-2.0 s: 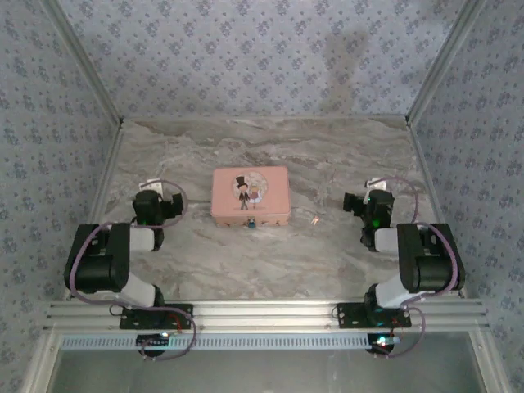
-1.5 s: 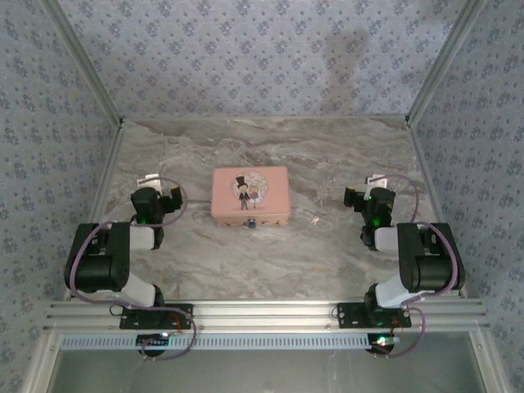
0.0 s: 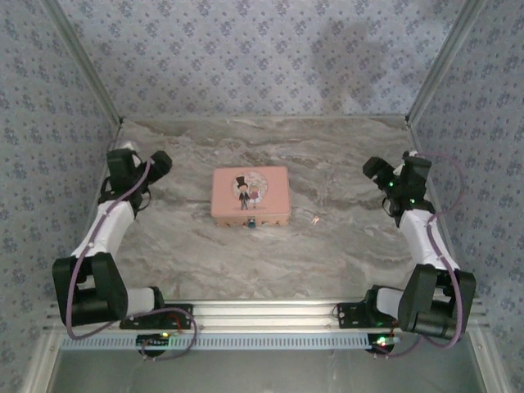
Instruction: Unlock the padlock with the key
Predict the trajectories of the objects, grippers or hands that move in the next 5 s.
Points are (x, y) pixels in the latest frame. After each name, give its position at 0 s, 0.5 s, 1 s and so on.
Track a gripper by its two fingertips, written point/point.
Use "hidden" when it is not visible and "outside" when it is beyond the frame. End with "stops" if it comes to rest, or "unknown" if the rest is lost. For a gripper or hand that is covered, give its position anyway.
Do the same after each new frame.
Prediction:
small silver keys on ring: (315, 219) (315, 219) (315, 219) (315, 219) (315, 218) (316, 211) (316, 203) (315, 195) (308, 185) (303, 178) (300, 176)
robot's left gripper: (146, 171)/(165, 157) (213, 200)/(235, 191) (253, 222)/(275, 218) (256, 223)/(278, 219) (256, 223)/(278, 219) (256, 224)/(278, 219) (255, 223)/(277, 219) (258, 207)/(275, 202) (280, 176)/(290, 173) (297, 176)/(303, 175) (301, 177)/(302, 177)
robot's right gripper: (370, 163)/(387, 178) (341, 184)/(356, 193) (318, 207)/(331, 209) (313, 212)/(322, 213) (312, 216)/(320, 216) (315, 216)/(316, 217) (316, 214)/(317, 214) (322, 186)/(323, 186) (312, 175)/(313, 175) (308, 172)/(308, 172) (308, 170)/(309, 170)

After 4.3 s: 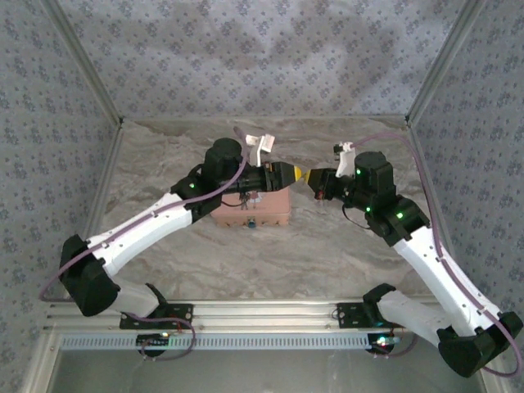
small silver keys on ring: (304, 179) (301, 176) (299, 174) (298, 176) (304, 195) (305, 198) (306, 197) (307, 198) (305, 198) (305, 197) (307, 194)
robot's left gripper: (293, 175)/(300, 173) (300, 177)/(302, 176) (301, 177)/(301, 177) (290, 176)/(290, 176) (297, 198)/(297, 198) (300, 199)/(300, 199) (300, 196)/(300, 196) (299, 195)/(299, 195) (299, 192)/(299, 192) (299, 185)/(304, 185) (304, 186)/(308, 186)
robot's right gripper: (308, 174)/(308, 174) (308, 171)/(309, 171) (310, 169)/(310, 169) (325, 173)/(332, 175) (307, 185)/(312, 185) (305, 190)/(309, 189) (305, 195)/(307, 195) (307, 195)/(307, 195) (306, 196)/(306, 196) (306, 196)/(306, 196) (309, 191)/(309, 191)

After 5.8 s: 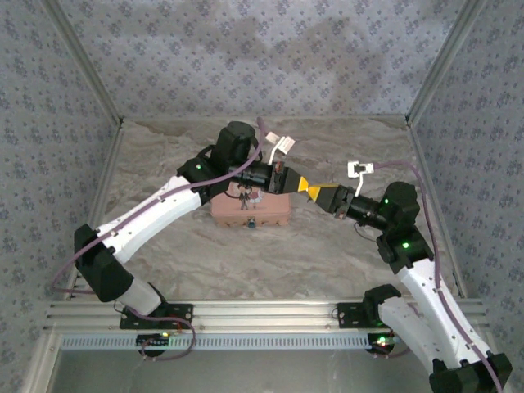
small silver keys on ring: (308, 193) (309, 194) (307, 195) (307, 195) (309, 192) (305, 183) hidden hidden hidden hidden hidden
robot's left gripper: (307, 186)/(307, 186) (307, 187)/(307, 187) (306, 188)/(306, 188) (306, 187)/(306, 187) (286, 189)/(296, 188) (239, 232)/(257, 229) (241, 223)/(261, 222) (241, 221)/(265, 221) (240, 222)/(263, 227) (249, 220)/(268, 228) (256, 217)/(271, 224)
robot's right gripper: (310, 189)/(312, 188) (310, 189)/(313, 189) (309, 192)/(310, 191) (309, 191)/(310, 191) (312, 191)/(312, 191) (307, 182)/(308, 182) (300, 178)/(301, 179) (287, 147)/(288, 147) (281, 145)/(281, 145) (279, 150)/(280, 150) (280, 151)/(280, 151)

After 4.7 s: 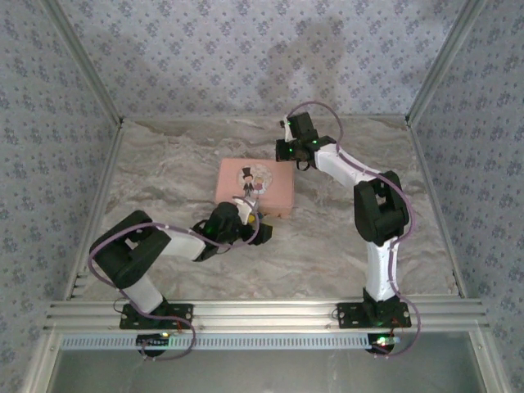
pink tin box: (255, 188) (256, 187) (258, 185) (261, 183) (263, 181) (264, 179) (265, 177) stops
small blue padlock: (255, 215) (257, 214) (259, 211) (263, 209) (266, 206) (266, 205) (266, 203) stops
robot's left gripper: (255, 218)/(272, 226) (258, 216)/(271, 221) (253, 214)/(269, 218) (251, 211)/(270, 216) (265, 211)/(279, 217) (268, 209)/(281, 214) (256, 210)/(273, 214) (267, 205)/(283, 210) (271, 204)/(284, 208) (259, 205)/(278, 209) (259, 203)/(278, 207)
robot's right gripper: (279, 150)/(280, 150) (280, 151)/(281, 151) (281, 153)/(281, 153) (281, 153)/(281, 153) (281, 155)/(282, 155) (281, 155)/(281, 155) (281, 155)/(281, 155) (280, 155)/(281, 155) (280, 155)/(281, 155) (283, 155)/(284, 155) (311, 159)/(312, 159)

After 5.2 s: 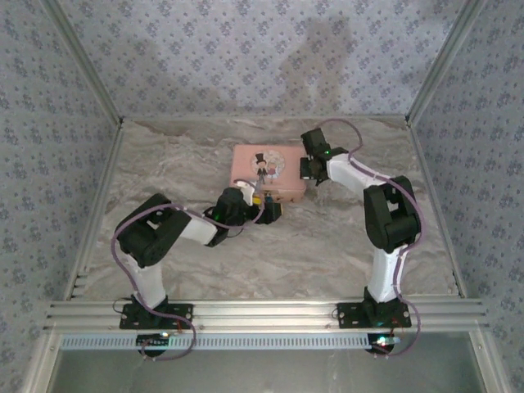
pink tin box: (268, 174) (261, 173) (259, 173) stops
small blue padlock: (269, 199) (267, 197) (263, 198) (262, 198) (261, 198) (260, 198) (258, 197) stops
robot's left gripper: (261, 201)/(281, 205) (265, 201)/(283, 205) (260, 201)/(279, 203) (262, 202)/(275, 204) (257, 200)/(273, 202) (261, 202)/(273, 203) (258, 201)/(269, 202) (256, 199)/(270, 200) (260, 201)/(270, 201) (259, 200)/(265, 200) (260, 199)/(263, 198)
robot's right gripper: (312, 171)/(313, 171) (305, 177)/(306, 177) stops

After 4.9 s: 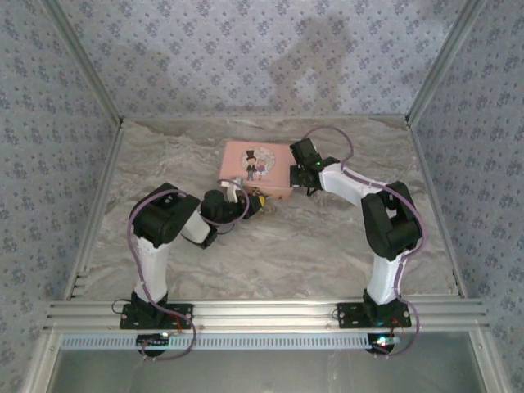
pink tin box: (257, 170) (257, 169) (256, 169) (254, 169) (254, 169) (255, 169) (263, 170) (269, 168) (272, 166) stops
small blue padlock: (256, 195) (257, 193) (256, 192) (254, 192) (252, 191) (253, 191) (259, 192) (267, 190) (271, 189) stops
small silver keys on ring: hidden hidden hidden hidden hidden hidden hidden (309, 205) (302, 204) (291, 204) (282, 203)
robot's left gripper: (261, 198)/(263, 198) (258, 197)/(265, 196) (260, 195)/(267, 193) (259, 194)/(264, 193) (256, 193)/(258, 193) (256, 194)/(257, 194) (264, 197)/(265, 196) (272, 194)/(273, 193) (275, 191)/(276, 191) stops
robot's right gripper: (302, 177)/(302, 177) (302, 178)/(302, 178) (301, 178)/(302, 178) (297, 180)/(298, 180) (297, 180)/(298, 180) (306, 182)/(307, 182) (313, 189)/(313, 189) (311, 202)/(311, 202) (301, 208)/(301, 208) (290, 207)/(290, 208) (284, 203)/(285, 204)

